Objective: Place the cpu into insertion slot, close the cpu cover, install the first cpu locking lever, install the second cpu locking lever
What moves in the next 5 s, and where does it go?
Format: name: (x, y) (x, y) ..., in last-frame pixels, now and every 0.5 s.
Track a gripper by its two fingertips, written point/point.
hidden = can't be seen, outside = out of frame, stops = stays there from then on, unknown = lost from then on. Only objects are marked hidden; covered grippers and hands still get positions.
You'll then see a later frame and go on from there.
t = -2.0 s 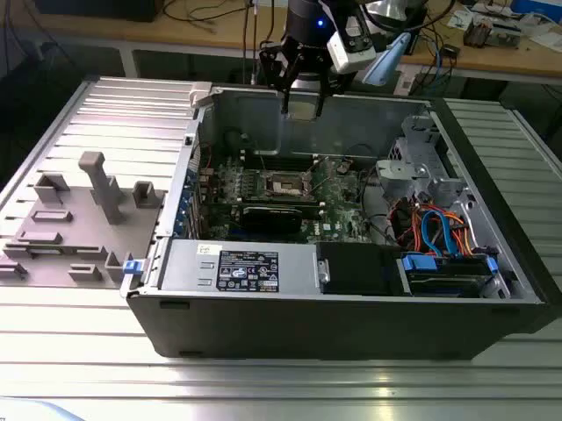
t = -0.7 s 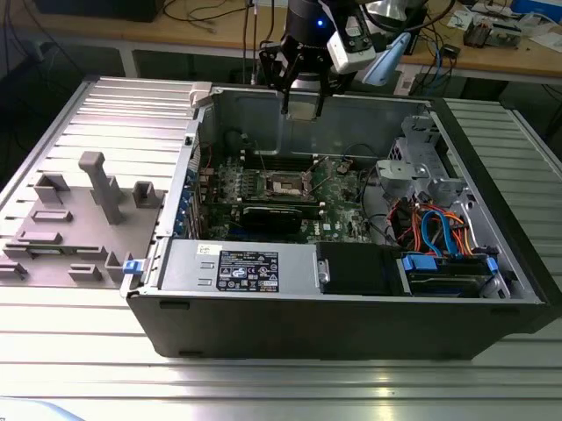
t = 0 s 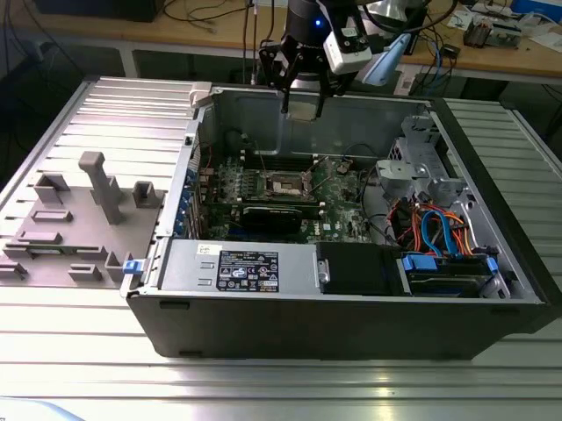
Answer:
silver square cpu: (301, 111) (301, 113) (301, 115) (301, 117) (300, 118) (300, 118) (299, 119) stops
black two-finger gripper: (284, 112)/(318, 117) (284, 115)/(318, 119) (284, 117)/(317, 121) (284, 118)/(317, 123) (284, 118)/(316, 124) (283, 118)/(315, 125) (282, 118)/(314, 125) (282, 118)/(313, 126) stops

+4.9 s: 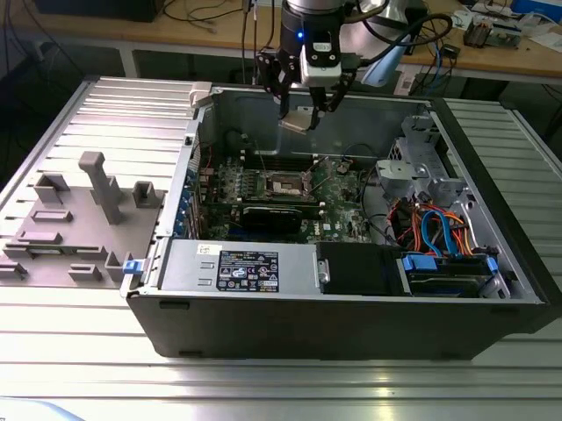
black two-finger gripper: (283, 118)/(312, 130) (283, 119)/(312, 132) (284, 120)/(312, 133) (284, 121)/(312, 134) (284, 121)/(312, 134) (284, 122)/(311, 136) (283, 122)/(310, 137) (282, 124)/(308, 140) stops

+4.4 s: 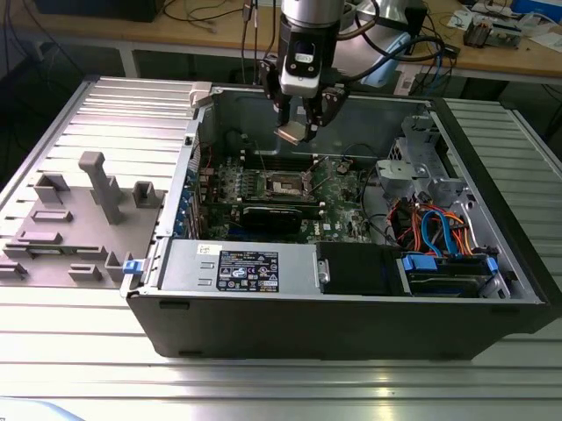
silver square cpu: (294, 132) (294, 132) (294, 133) (294, 133) (294, 134) (295, 135) (296, 136) (296, 136) (297, 137) (298, 139) (298, 145)

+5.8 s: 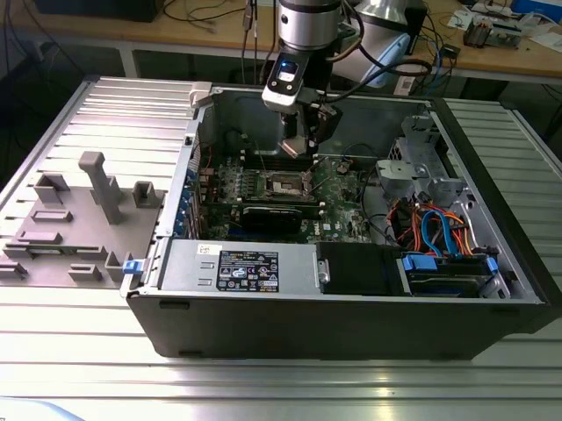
silver square cpu: (298, 145) (297, 148) (297, 148) (297, 148) (297, 148) (297, 150) (298, 152) (297, 155) (296, 159) stops
black two-finger gripper: (289, 137)/(310, 154) (290, 139)/(308, 158) (290, 139)/(308, 159) (290, 139)/(308, 159) (290, 139)/(308, 159) (291, 141)/(308, 161) (292, 143)/(308, 163) (292, 146)/(307, 167) (292, 149)/(305, 170) stops

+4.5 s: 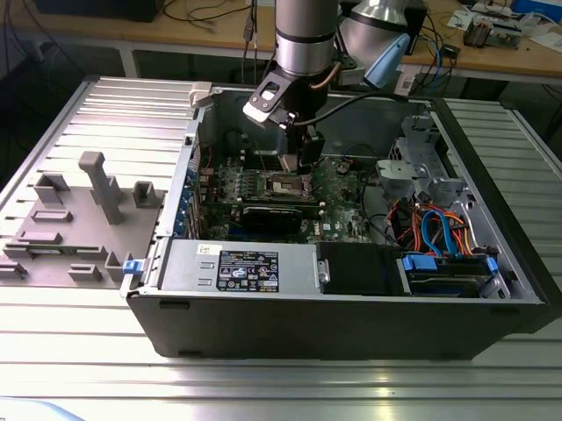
silver square cpu: (295, 162) (295, 162) (295, 163) (295, 164) (295, 166) (295, 169) (296, 170) stops
black two-finger gripper: (292, 153)/(304, 174) (292, 153)/(304, 174) (292, 153)/(304, 174) (292, 155)/(302, 176) (293, 158)/(301, 179) (294, 160)/(299, 182) (295, 162)/(299, 183) stops

